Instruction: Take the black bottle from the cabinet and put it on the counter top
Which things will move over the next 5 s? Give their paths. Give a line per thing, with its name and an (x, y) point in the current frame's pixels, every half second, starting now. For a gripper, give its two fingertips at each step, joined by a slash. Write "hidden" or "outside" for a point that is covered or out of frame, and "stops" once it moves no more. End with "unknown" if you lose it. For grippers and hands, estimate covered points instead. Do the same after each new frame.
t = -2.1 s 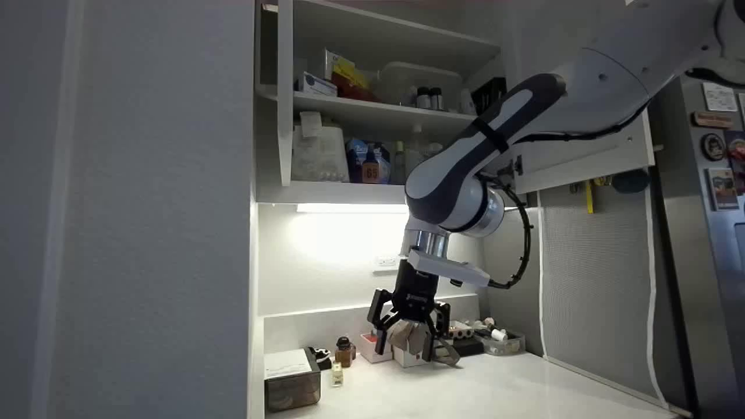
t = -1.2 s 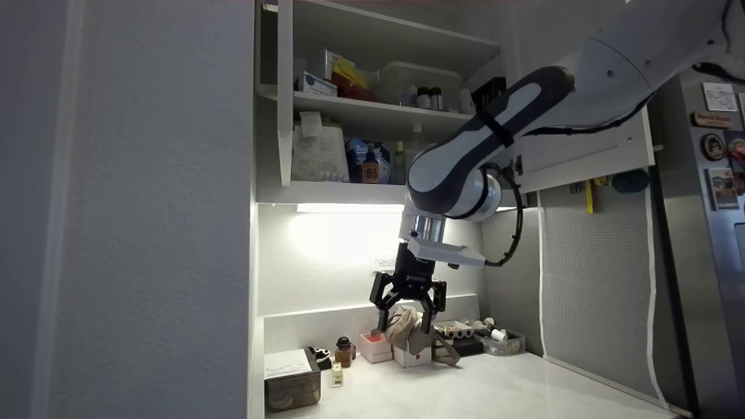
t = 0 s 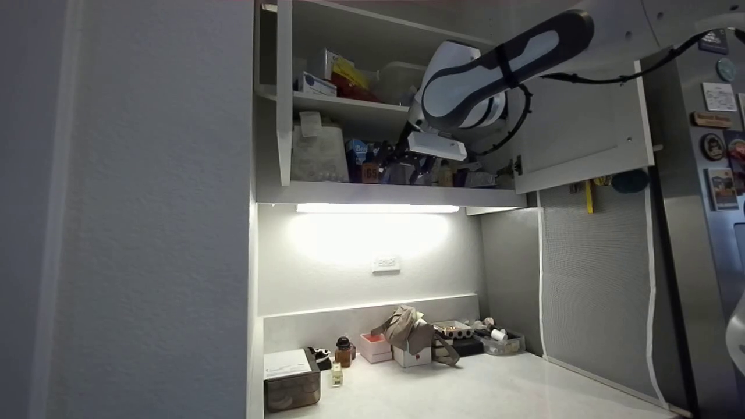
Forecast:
black spray bottle with orange label: (370, 166) (364, 166) (357, 166) (348, 165) (347, 165) (356, 165) (365, 165) stops
gripper: (409, 183)/(381, 179) (379, 169)/(352, 166) (360, 173)/(334, 171) (347, 174)/(334, 174) (344, 173)/(335, 173) (355, 171)/(345, 171) (367, 170)/(358, 169) (368, 169)/(359, 168) (368, 167)/(359, 166) (377, 151)/(369, 150) (382, 151)/(373, 150)

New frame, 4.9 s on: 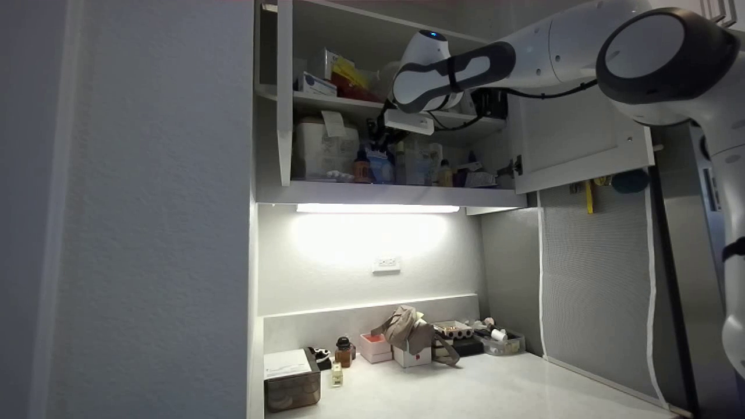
black spray bottle with orange label: (362, 166) (362, 166) (362, 166) (362, 166) (362, 166) (362, 166) (360, 166) (366, 161) (378, 154) (389, 149) (403, 153)
gripper: (382, 150)/(373, 149) (386, 156)/(372, 154) (399, 147)/(375, 143) (391, 151)/(368, 145) (373, 161)/(350, 155) (367, 171)/(343, 167) (362, 176)/(346, 175) (363, 175)/(349, 175) (378, 160)/(365, 158) (387, 160)/(375, 157) (401, 160)/(390, 157)

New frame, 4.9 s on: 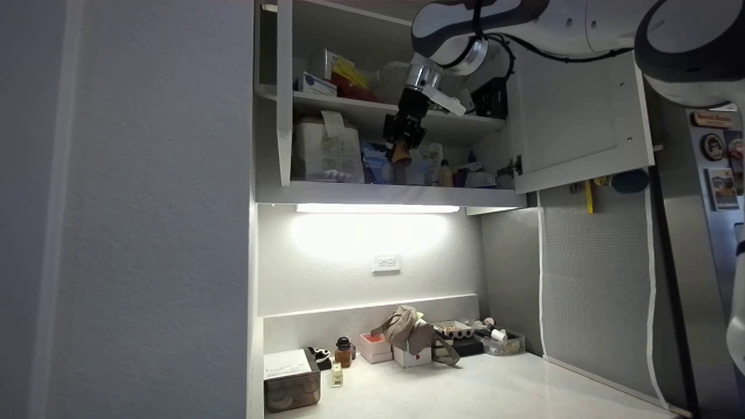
black spray bottle with orange label: (402, 149) (414, 175) (425, 201) (437, 228) (439, 259) (441, 291) (454, 325) (442, 339) (451, 364) (449, 376) (444, 384)
gripper: (400, 161)/(388, 158) (413, 157)/(400, 153) (430, 181)/(416, 179) (437, 237)/(421, 237) (432, 269)/(416, 270) (438, 294)/(421, 298) (459, 325)/(441, 329) (447, 338)/(427, 342) (457, 366)/(437, 369) (459, 381)/(439, 385) (449, 389)/(429, 392)

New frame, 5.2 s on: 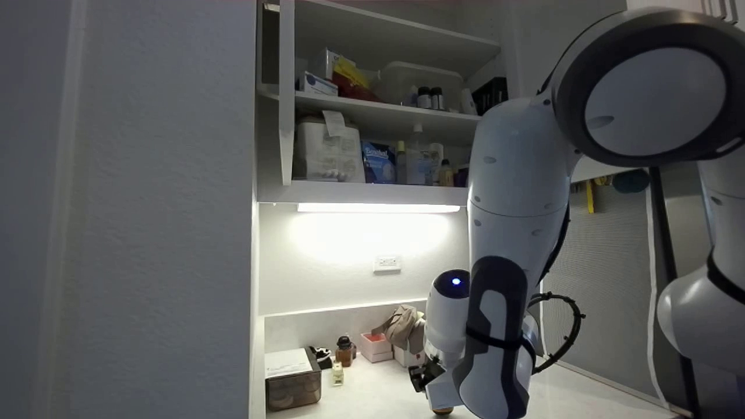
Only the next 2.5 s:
gripper: (448, 389)/(428, 393) (458, 386)/(423, 392) (455, 343)/(421, 348) (442, 272)/(410, 273) (452, 237)/(419, 235) (465, 226)/(432, 221)

